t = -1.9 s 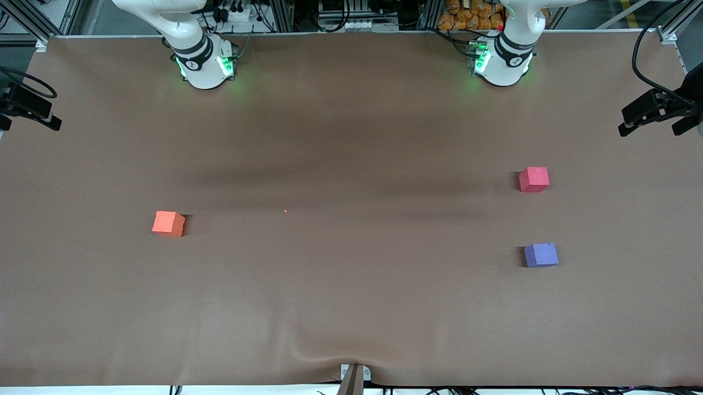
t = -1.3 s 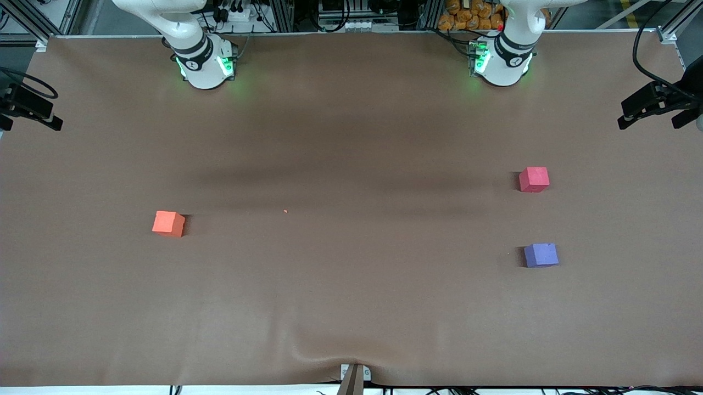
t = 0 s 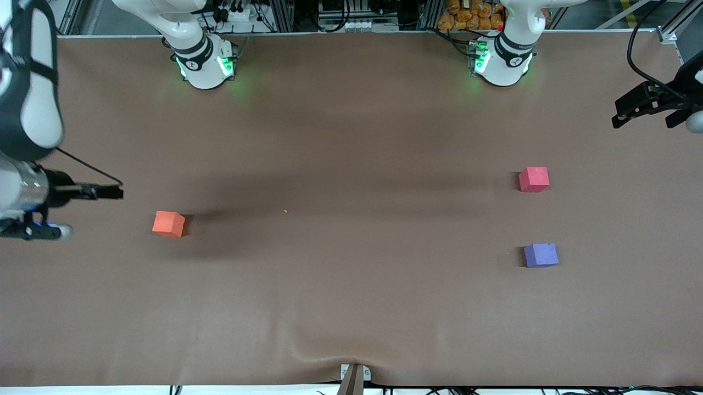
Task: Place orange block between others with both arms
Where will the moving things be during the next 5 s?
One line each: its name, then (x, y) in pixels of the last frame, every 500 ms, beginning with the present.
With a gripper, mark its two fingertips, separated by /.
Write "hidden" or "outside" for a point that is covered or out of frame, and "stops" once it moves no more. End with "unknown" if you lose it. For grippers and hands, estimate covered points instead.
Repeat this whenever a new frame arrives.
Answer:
orange block: (169, 224) (169, 224) (169, 224) (169, 224) (169, 225) (167, 231) (235, 232) (308, 222) (353, 206) (362, 199) (362, 198)
robot's left gripper: (616, 124)/(665, 123) (612, 126)/(661, 125) (606, 130)/(654, 129) (601, 133)/(648, 133) (601, 137)/(647, 137) (601, 138)/(648, 138) (600, 138)/(647, 138) (598, 138)/(645, 138) (593, 142)/(639, 143) (581, 154)/(625, 156) (555, 164)/(598, 166)
robot's right gripper: (84, 191)/(120, 193) (120, 223)/(151, 223) (138, 228)/(167, 228) (145, 226)/(172, 226) (151, 220)/(178, 221) (158, 228)/(175, 228) (217, 233)/(235, 228) (296, 217)/(314, 213) (345, 205)/(361, 204) (352, 195)/(368, 195) (354, 192)/(383, 191)

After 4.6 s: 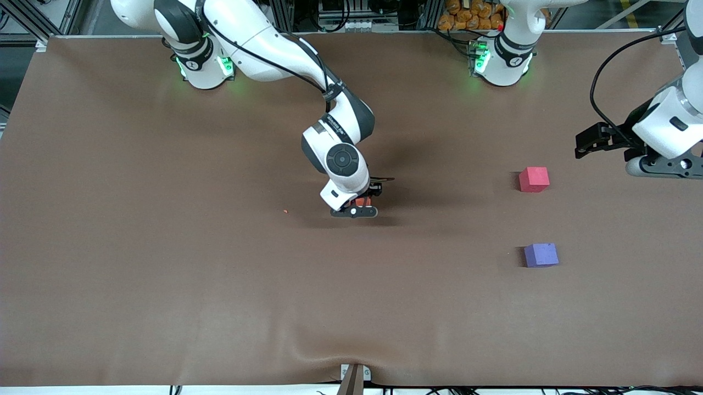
orange block: (362, 199) (362, 198) (362, 197) (362, 196) (362, 196) (362, 196) (362, 196) (368, 198) (403, 208) (439, 217) (478, 226)
robot's left gripper: (579, 154)/(624, 156) (547, 170)/(590, 172) (486, 182)/(526, 183) (419, 193)/(457, 190) (362, 202)/(395, 197) (348, 192)/(380, 190) (350, 194)/(380, 193) (348, 191)/(377, 190) (356, 195)/(374, 194) (375, 211)/(392, 209) (468, 228)/(487, 227)
robot's right gripper: (352, 195)/(369, 195) (353, 195)/(382, 194) (281, 215)/(315, 219) (184, 225)/(223, 227) (117, 219)/(156, 223) (94, 213)/(133, 216) (107, 212)/(146, 213) (97, 197)/(136, 199) (63, 177)/(103, 177) (38, 143)/(80, 144) (31, 133)/(74, 136)

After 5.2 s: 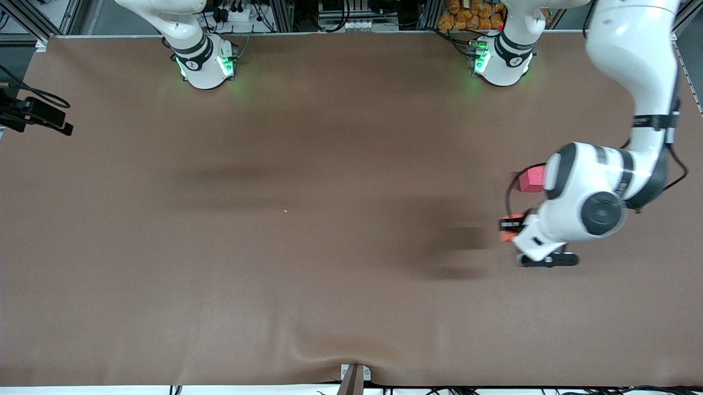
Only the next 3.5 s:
orange block: (514, 228) (539, 228) (535, 223) stops
robot's left gripper: (507, 227)/(526, 226) (534, 225)/(551, 226) (528, 220)/(545, 221) (533, 213)/(549, 213) (531, 215)/(547, 216) (529, 217)/(546, 218) (530, 217)/(559, 218) (570, 210)/(609, 213)
robot's right gripper: (26, 128)/(70, 131) (13, 122)/(60, 125) (17, 121)/(63, 123) stops

